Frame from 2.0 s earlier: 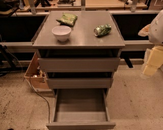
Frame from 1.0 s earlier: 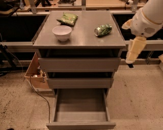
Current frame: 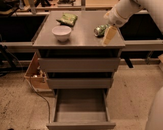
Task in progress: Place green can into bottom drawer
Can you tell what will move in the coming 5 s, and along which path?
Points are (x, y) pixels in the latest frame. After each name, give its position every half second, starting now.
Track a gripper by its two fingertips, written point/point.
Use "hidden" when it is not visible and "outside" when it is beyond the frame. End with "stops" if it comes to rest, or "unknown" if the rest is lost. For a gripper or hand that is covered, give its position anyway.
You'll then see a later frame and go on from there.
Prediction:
green can: (103, 30) (103, 30) (103, 30) (103, 30) (103, 30) (103, 30) (103, 30) (103, 30) (101, 30) (99, 29) (97, 28)
robot gripper: (104, 44)/(104, 17) (101, 44)/(103, 17) (94, 42)/(103, 18) (91, 36)/(104, 18) (90, 30)/(105, 17) (91, 27)/(106, 19) (92, 27)/(107, 21) (91, 29)/(106, 23) (91, 30)/(105, 23) (90, 30)/(103, 23) (90, 31)/(101, 22)

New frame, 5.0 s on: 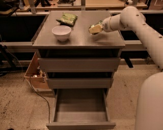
green can: (97, 28) (94, 33) (92, 38) (89, 42) (87, 45) (92, 55) (100, 66) (105, 75) (107, 84) (106, 86) (102, 92)
robot gripper: (90, 31)/(101, 22) (88, 38)/(99, 26) (87, 45)/(97, 30) (85, 50)/(94, 34) (83, 53)/(92, 37) (88, 63)/(96, 46) (96, 75)/(103, 56) (103, 84)/(107, 65) (105, 92)/(108, 75) (103, 94)/(107, 77) (99, 100)/(104, 83)

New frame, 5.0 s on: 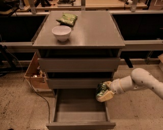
green can: (102, 92) (96, 97) (92, 101) (90, 101) (88, 102) (87, 102) (87, 100) (87, 100) (88, 101) stops
robot gripper: (99, 100)/(104, 83) (93, 105)/(99, 89) (89, 108)/(95, 94) (87, 109)/(93, 95) (85, 110)/(91, 96) (84, 109)/(90, 96) (84, 106)/(90, 95) (84, 106)/(91, 95) (85, 107)/(91, 96) (85, 107)/(92, 97) (86, 108)/(92, 97)

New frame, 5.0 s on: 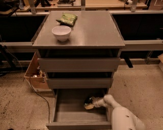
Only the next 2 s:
green can: (88, 102) (87, 103) (86, 104) stops
robot gripper: (86, 108)/(92, 97) (86, 110)/(93, 98) (87, 112)/(94, 99) (90, 114)/(96, 100) (95, 116)/(102, 101)

